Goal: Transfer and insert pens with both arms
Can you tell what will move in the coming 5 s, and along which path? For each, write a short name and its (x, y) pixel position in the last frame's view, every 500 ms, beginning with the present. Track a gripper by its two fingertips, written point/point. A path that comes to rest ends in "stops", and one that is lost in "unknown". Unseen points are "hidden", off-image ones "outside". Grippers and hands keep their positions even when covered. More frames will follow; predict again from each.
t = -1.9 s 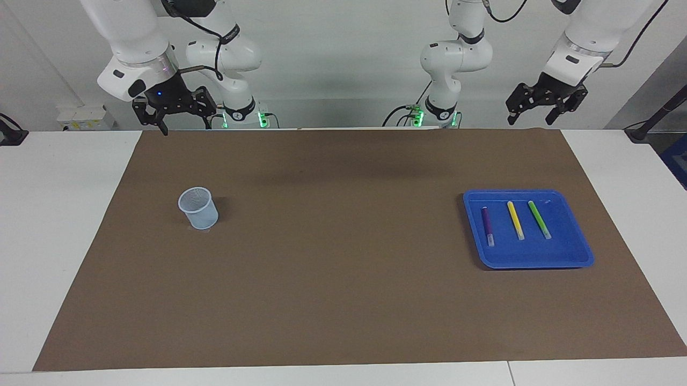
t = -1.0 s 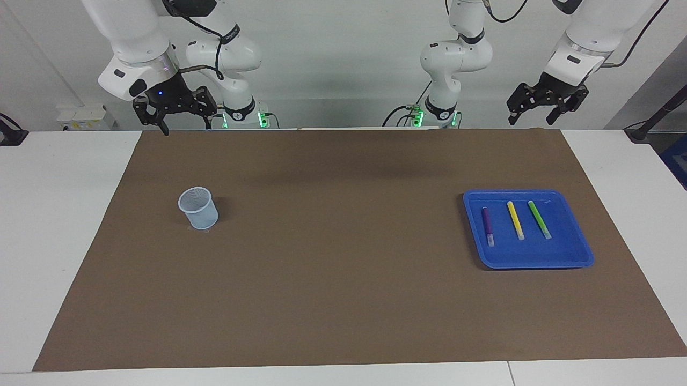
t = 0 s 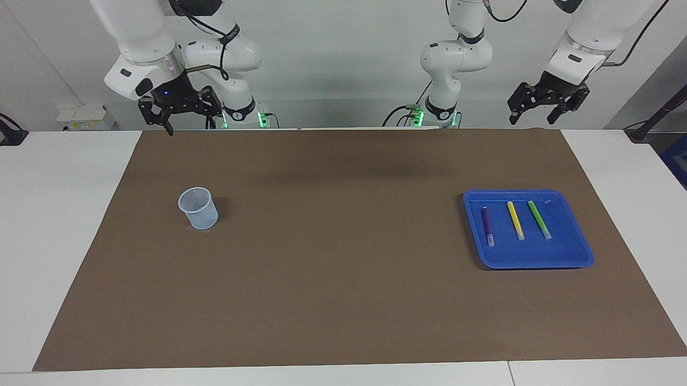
robot's left gripper: (514, 121)/(550, 121) (515, 122)/(551, 121) (515, 122)/(551, 121) (515, 122)/(550, 122) (508, 141)/(542, 140) (505, 153)/(538, 152) (499, 174)/(530, 173) (496, 196)/(527, 195) (492, 212)/(523, 211) (488, 225)/(518, 225) (488, 231)/(515, 232)
robot's right gripper: (174, 132)/(213, 126) (184, 133)/(223, 126) (199, 132)/(236, 128) (223, 138)/(258, 136) (233, 140)/(267, 138) (243, 144)/(276, 142) (271, 150)/(301, 150) (285, 150)/(314, 150) (290, 149)/(320, 149) (295, 152)/(325, 150) (302, 154)/(331, 152)

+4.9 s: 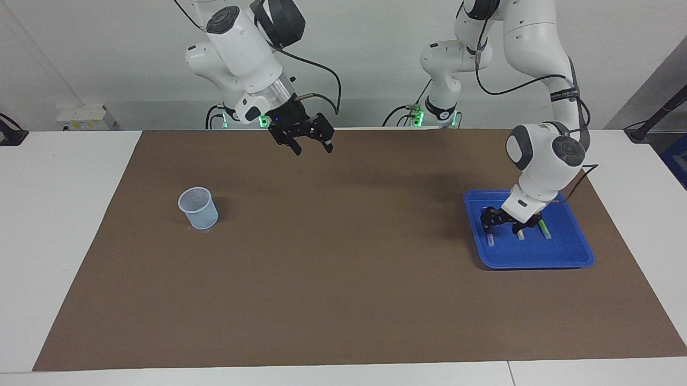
purple pen: (487, 226) (487, 226) (487, 226) (488, 226) (491, 226) (491, 225) (500, 211) (497, 195) (474, 188) (462, 177) (443, 165)
robot's left gripper: (487, 231)/(514, 232) (489, 231)/(515, 232) (486, 234)/(509, 234) (486, 237)/(503, 237) (492, 239)/(497, 239) (491, 237)/(496, 237) (501, 224)/(506, 224) (501, 207)/(506, 207) (482, 202)/(485, 199) (472, 189)/(473, 186) (452, 176)/(452, 172)
robot's right gripper: (301, 153)/(330, 151) (303, 156)/(331, 154) (304, 155)/(332, 153) (306, 154)/(334, 153) (306, 154)/(334, 153) (308, 153)/(336, 152) (312, 153)/(338, 152) (312, 153)/(338, 152) (331, 149)/(357, 146) (359, 147)/(383, 143) (394, 146)/(417, 140)

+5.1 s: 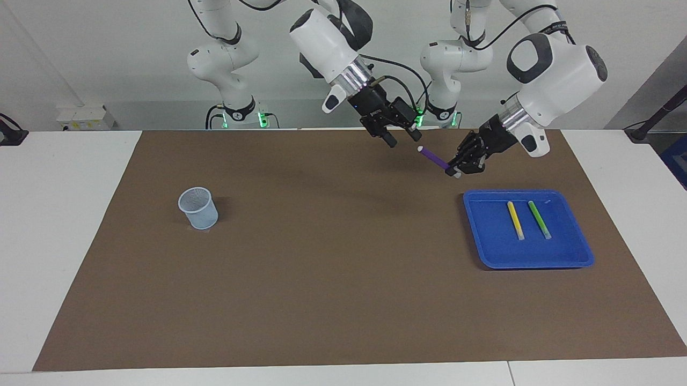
purple pen: (439, 162) (429, 157) (432, 158) (432, 157) (432, 157) (430, 156) (414, 159) (370, 168) (304, 166) (226, 167) (188, 177)
robot's left gripper: (450, 174)/(449, 170) (439, 168)/(438, 163) (441, 168)/(440, 163) (441, 167)/(440, 163) (442, 167)/(441, 163) (439, 167)/(438, 162) (434, 172)/(432, 149) (437, 170)/(441, 150) (452, 160)/(470, 148) (459, 159)/(482, 151) (462, 156)/(489, 155)
robot's right gripper: (396, 146)/(419, 139) (412, 152)/(433, 146) (418, 155)/(428, 152) (419, 155)/(426, 154) (420, 156)/(424, 155) (419, 156)/(424, 155) (408, 162)/(413, 161) (369, 174)/(375, 172) (308, 172)/(315, 170) (228, 169)/(234, 166) (176, 186)/(182, 182)

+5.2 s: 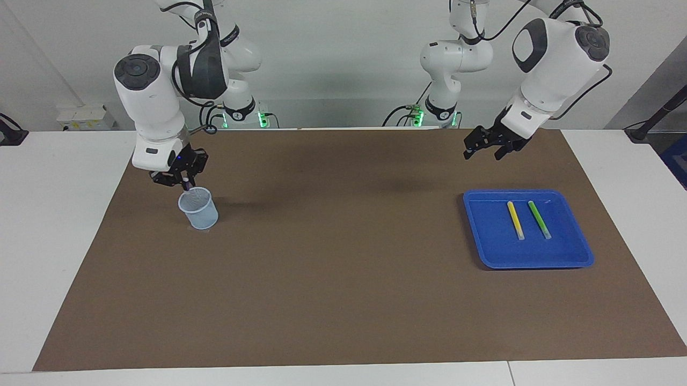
purple pen: (186, 182) (196, 192) (198, 200) (194, 206) stops
robot's left gripper: (468, 157)/(496, 157) (487, 171)/(517, 173) (501, 193)/(532, 195) (509, 208)/(540, 211) (511, 221)/(541, 224) (515, 226)/(542, 230) (517, 228)/(543, 231) (511, 227)/(532, 230) (517, 229)/(525, 230) (517, 230)/(523, 230) (514, 224)/(519, 224)
robot's right gripper: (185, 188)/(192, 185) (197, 198)/(203, 195) (196, 202)/(210, 195) (195, 190)/(226, 175) (242, 177)/(273, 167) (285, 166)/(315, 160) (312, 162)/(338, 160) stops

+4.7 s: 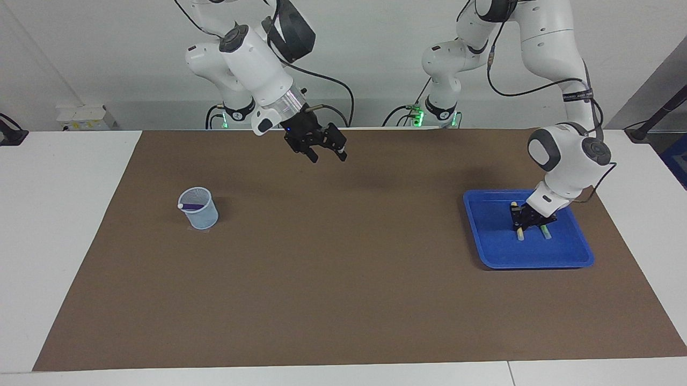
yellow pen: (517, 221) (503, 209) (481, 199) (457, 187) (443, 175) (433, 169) (427, 167) (425, 166) (424, 165) (424, 165) (419, 171)
robot's left gripper: (517, 229)/(522, 230) (509, 219)/(514, 219) (485, 209)/(488, 206) (463, 198)/(464, 193) (453, 183)/(452, 178) (438, 178)/(437, 173) (434, 176)/(433, 171) (433, 174)/(433, 170) stops
robot's right gripper: (318, 161)/(344, 159) (320, 162)/(345, 160) (342, 160)/(363, 159) (370, 153)/(392, 149) (389, 157)/(411, 152) (401, 150)/(425, 143) (407, 160)/(424, 155) (411, 161)/(424, 158) (414, 163)/(421, 161) (415, 163)/(420, 162) (412, 167)/(417, 166)

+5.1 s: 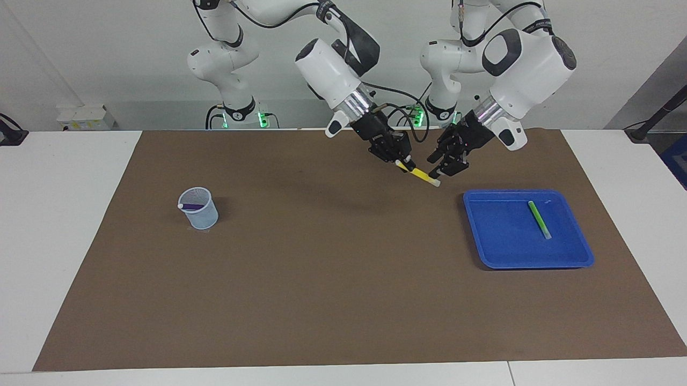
yellow pen: (418, 173) (382, 181) (337, 184) (264, 172) (200, 177) (192, 189) (197, 196) (199, 200) stops
robot's left gripper: (433, 177)/(431, 163) (433, 177)/(434, 161) (450, 173)/(460, 165) (481, 172)/(500, 170) (512, 182)/(533, 183) (530, 194)/(553, 196) (540, 211)/(562, 213) (542, 224)/(563, 226) (543, 230)/(562, 232) (539, 234)/(554, 235) (544, 234)/(550, 235)
robot's right gripper: (409, 171)/(413, 170) (385, 183)/(390, 182) (337, 190)/(343, 188) (268, 175)/(275, 173) (185, 177)/(192, 174) (189, 193)/(195, 190) (192, 199)/(202, 195) (203, 187)/(235, 175) (260, 171)/(291, 164) (292, 165)/(322, 161) (323, 155)/(351, 152)

